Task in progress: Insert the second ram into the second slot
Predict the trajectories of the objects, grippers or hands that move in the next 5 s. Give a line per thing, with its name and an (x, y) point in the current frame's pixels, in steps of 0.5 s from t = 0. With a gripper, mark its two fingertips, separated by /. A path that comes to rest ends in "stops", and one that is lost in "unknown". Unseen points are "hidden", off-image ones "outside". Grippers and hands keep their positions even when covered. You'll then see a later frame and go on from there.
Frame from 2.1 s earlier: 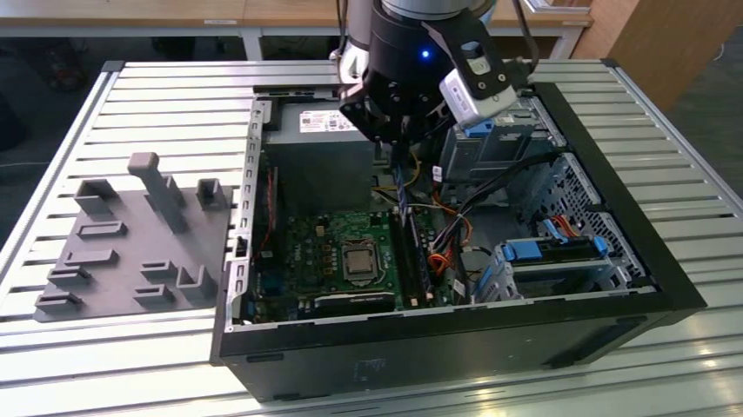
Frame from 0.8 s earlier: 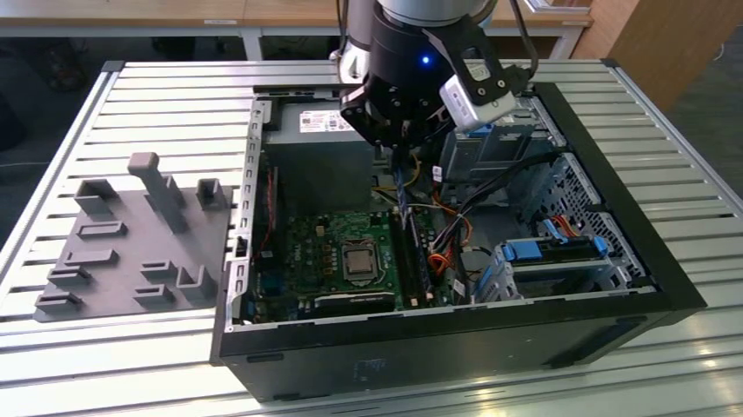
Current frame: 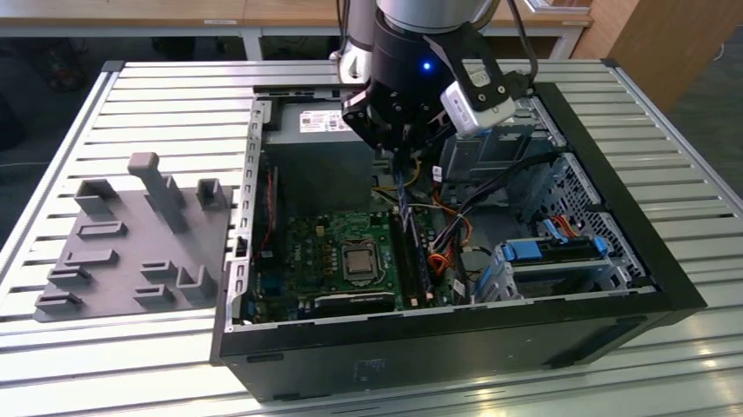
RAM stick: (403, 197) (403, 199) (403, 201) (403, 203) (403, 205) (402, 206) (402, 208) (402, 210) (402, 212) (401, 216) (401, 219)
gripper: (402, 170)/(399, 170) (402, 171)/(399, 171) (402, 174)/(399, 174) (402, 175)/(399, 175) (402, 177)/(399, 177) (402, 178)/(398, 178) (401, 179)/(398, 179) (401, 181)/(398, 181) (401, 183)/(398, 184) stops

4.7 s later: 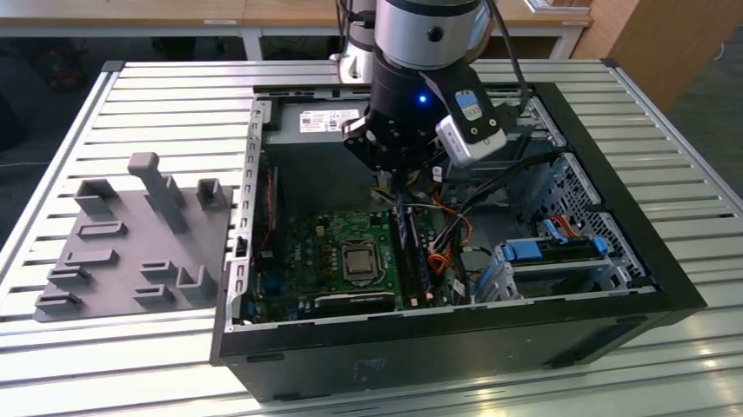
RAM stick: (401, 218) (401, 220) (400, 222) (400, 224) (399, 226) (399, 228) stops
gripper: (400, 188)/(397, 188) (400, 190)/(397, 190) (400, 192)/(397, 192) (400, 194)/(396, 194) (399, 196)/(396, 196) (399, 198)/(396, 198) (399, 202)/(396, 202) stops

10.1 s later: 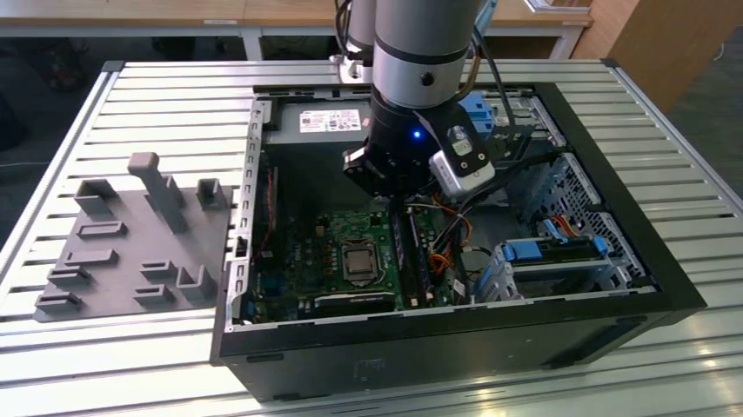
RAM stick: (398, 239) (398, 239) (398, 239) (398, 240) (399, 242) (400, 244) (400, 246) (400, 248) stops
gripper: (398, 211)/(395, 212) (398, 212)/(395, 212) (398, 212)/(395, 212) (397, 213)/(394, 213) (397, 216)/(394, 216) (398, 219)/(395, 219) (399, 221)/(396, 221) (398, 224)/(395, 224) stops

